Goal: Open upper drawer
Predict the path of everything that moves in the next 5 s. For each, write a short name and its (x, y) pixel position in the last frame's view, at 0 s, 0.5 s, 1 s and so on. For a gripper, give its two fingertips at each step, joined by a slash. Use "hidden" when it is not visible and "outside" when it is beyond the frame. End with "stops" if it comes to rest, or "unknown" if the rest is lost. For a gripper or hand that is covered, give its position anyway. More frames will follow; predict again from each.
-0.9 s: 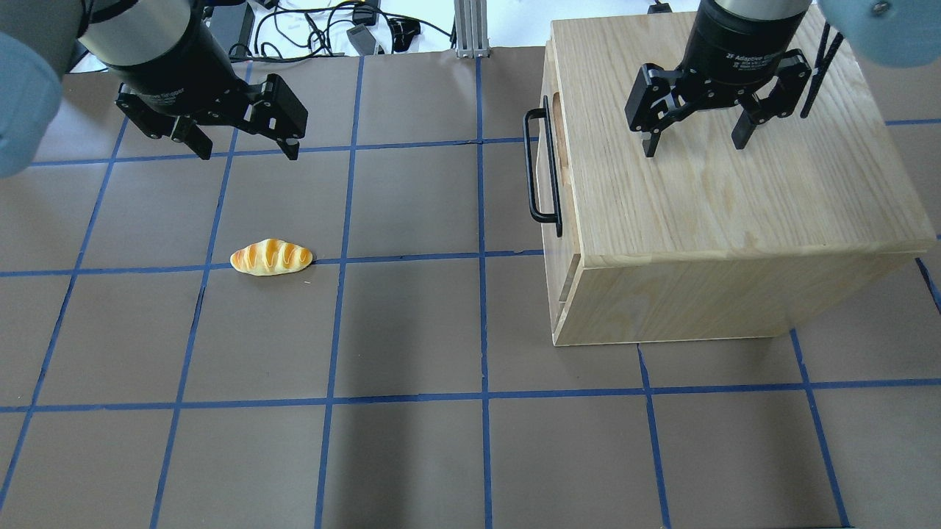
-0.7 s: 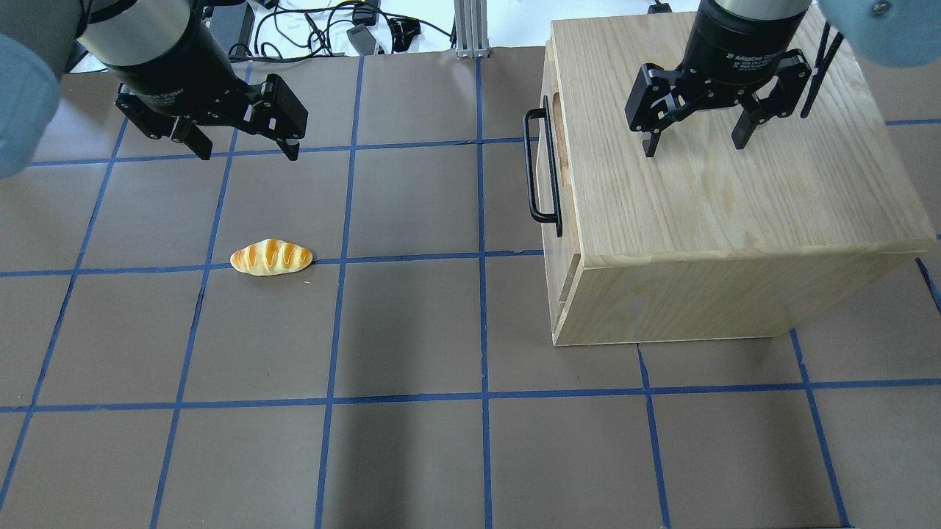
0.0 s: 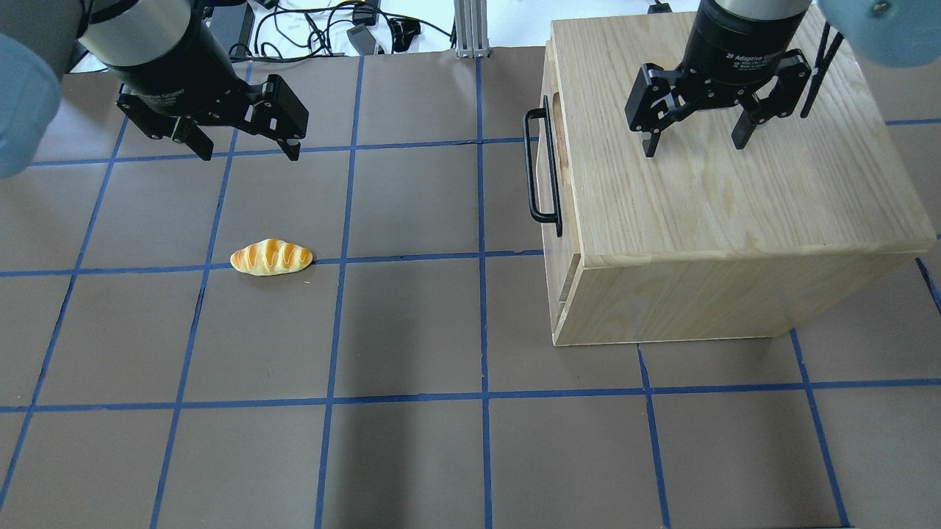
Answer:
wooden drawer with black handle: (679, 170) (679, 170) (679, 170) (679, 170) (679, 170) (678, 170) (670, 170) (655, 171) (609, 173) (553, 175) (516, 176)
robot's left gripper: (212, 153)/(292, 153) (219, 155)/(298, 154) (251, 156)/(326, 149) (377, 156)/(445, 139) (455, 161)/(518, 141) (472, 174)/(532, 156) (473, 186)/(533, 168) (453, 193)/(512, 175) (409, 187)/(467, 169) (355, 187)/(413, 172) (298, 184)/(356, 171)

